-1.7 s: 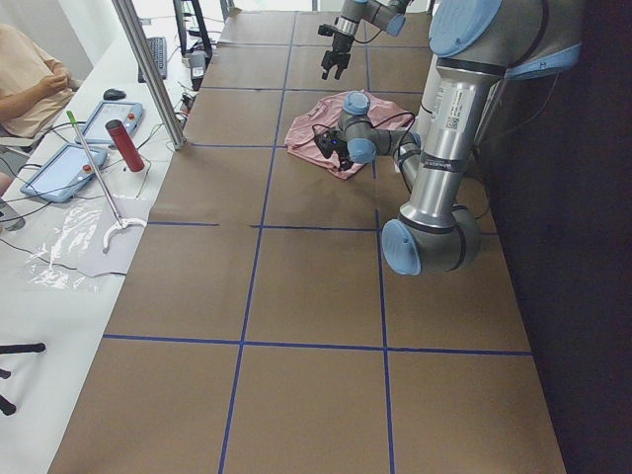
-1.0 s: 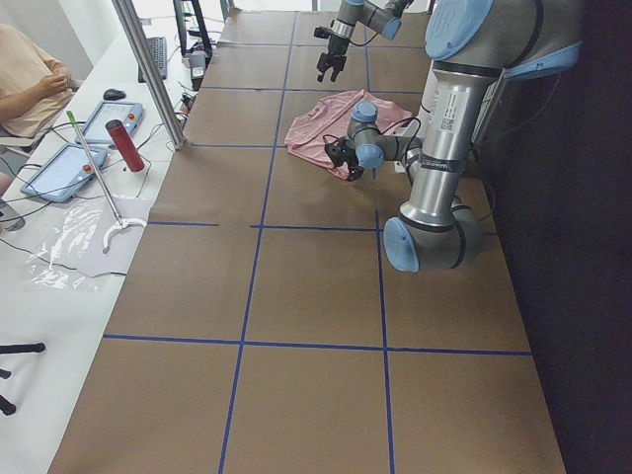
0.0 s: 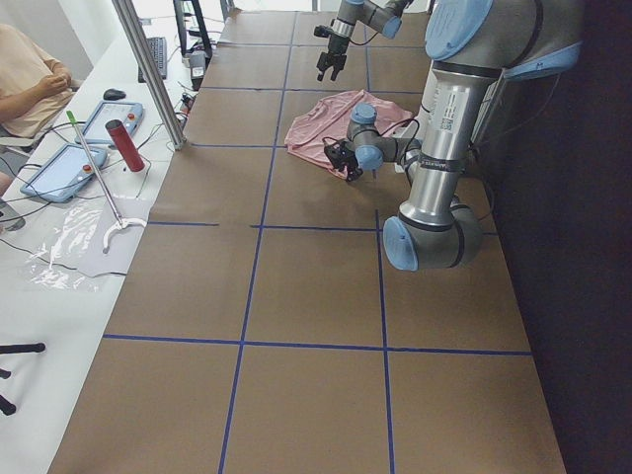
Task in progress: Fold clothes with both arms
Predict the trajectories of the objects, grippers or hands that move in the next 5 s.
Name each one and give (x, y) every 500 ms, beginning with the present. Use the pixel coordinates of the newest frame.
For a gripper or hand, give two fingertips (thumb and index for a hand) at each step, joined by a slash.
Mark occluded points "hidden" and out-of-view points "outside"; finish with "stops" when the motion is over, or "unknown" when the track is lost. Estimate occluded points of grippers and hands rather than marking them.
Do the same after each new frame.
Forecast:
pink shirt: (343, 131) (338, 133) (333, 134) (323, 137) (300, 146) (297, 147) stops
robot's left gripper: (348, 181)/(341, 172) (343, 175)/(342, 174) (325, 171)/(325, 171) (278, 163)/(278, 163) (235, 161)/(234, 160) (236, 165)/(233, 152) (255, 161)/(252, 145) (265, 156)/(261, 140) (267, 161)/(263, 146) stops
robot's right gripper: (320, 83)/(332, 82) (320, 83)/(332, 82) (320, 83)/(332, 82) (320, 82)/(332, 82) (321, 79)/(333, 79) (321, 86)/(333, 86) (328, 101)/(342, 99) (340, 115)/(354, 113) (344, 126)/(357, 123) (349, 129)/(361, 125) (348, 132)/(360, 127)

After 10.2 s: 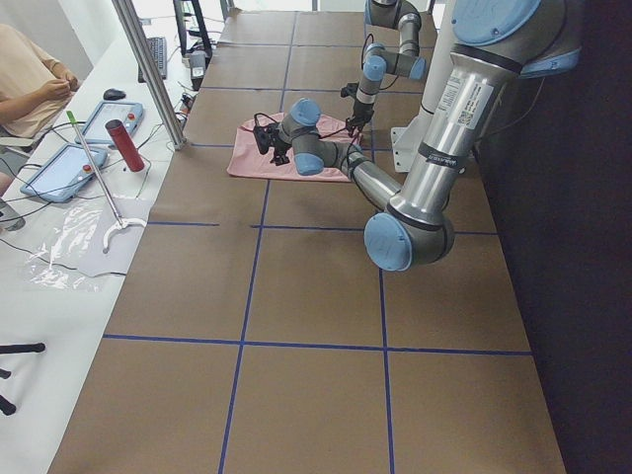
pink shirt: (295, 148) (296, 148) (296, 148) (296, 148) (297, 147) (299, 147) (299, 146) (299, 146) (298, 146) (309, 143) (320, 141)
hand on the left: (61, 80)/(70, 85) (62, 80)/(70, 85) (62, 81)/(71, 86) (62, 81)/(71, 86) (50, 64)/(59, 69) (38, 47)/(46, 52) (36, 43)/(44, 48) (45, 53)/(53, 59) (2, 20)/(4, 14) (30, 47)/(35, 46) (58, 74)/(67, 78)
robot's left gripper: (272, 163)/(267, 147) (273, 163)/(268, 147) (273, 163)/(268, 147) (282, 159)/(276, 144) (329, 164)/(322, 151) (358, 177)/(349, 165) (364, 181)/(356, 171) (364, 180)/(357, 171) (360, 173)/(358, 170) (361, 160)/(361, 160) (377, 137)/(377, 137)
robot's right gripper: (352, 137)/(360, 133) (354, 137)/(360, 134) (356, 135)/(357, 134) (356, 131)/(357, 131) (358, 126)/(358, 126) (358, 126)/(358, 125) (358, 126)/(358, 125) (358, 126)/(358, 125) (357, 125)/(358, 125) (360, 123)/(361, 123) (373, 99)/(373, 99)

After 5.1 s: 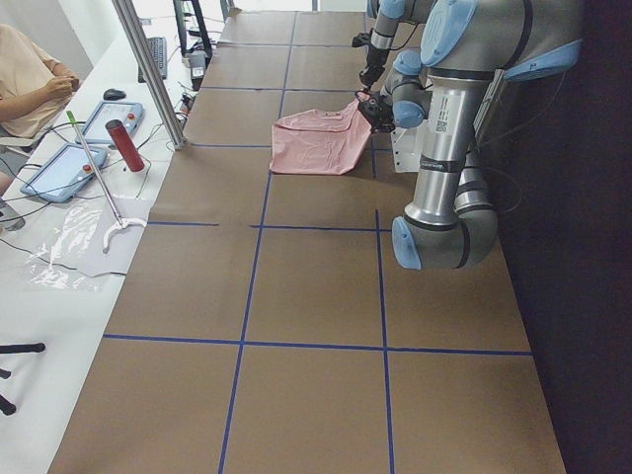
pink shirt: (322, 140) (315, 141) (308, 142) stops
robot's left gripper: (373, 133)/(372, 133) (327, 132)/(326, 132) (307, 142)/(307, 142) (297, 149)/(297, 149) (263, 169)/(261, 160) (256, 181)/(255, 160) (237, 216)/(244, 193) (214, 282)/(232, 253) (229, 328)/(249, 295) (263, 346)/(275, 309) (279, 353)/(288, 315)
robot's right gripper: (367, 95)/(368, 95) (325, 96)/(326, 96) (305, 104)/(305, 103) (293, 113)/(293, 112) (260, 121)/(268, 116) (253, 102)/(264, 94) (255, 59)/(262, 52) (265, 18)/(268, 12) (278, 8)/(279, 1) (286, 7)/(287, 0) (292, 12)/(293, 6)

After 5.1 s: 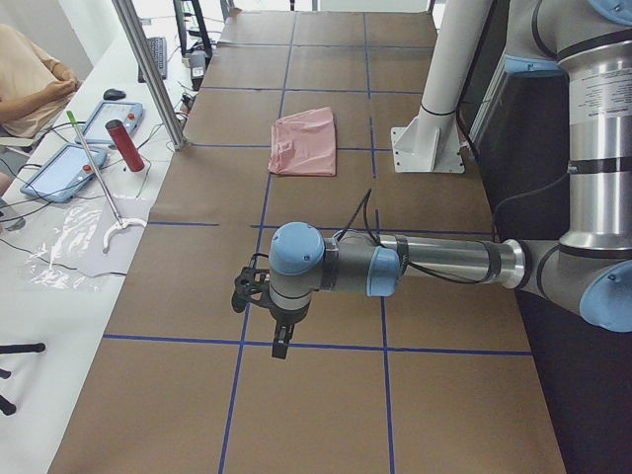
robot's left gripper: (281, 351)/(290, 314) (282, 331)/(291, 296) (285, 319)/(295, 285) (284, 315)/(295, 281) (283, 316)/(294, 282) (287, 330)/(296, 295) (288, 328)/(297, 292) (291, 332)/(299, 296) (291, 333)/(300, 298) (304, 336)/(310, 301) (306, 335)/(312, 299)
robot's right gripper: (293, 13)/(294, 7) (295, 14)/(295, 8) (295, 14)/(296, 8) (297, 15)/(297, 8) (298, 15)/(297, 8) (301, 16)/(300, 9) (305, 13)/(305, 7) stops

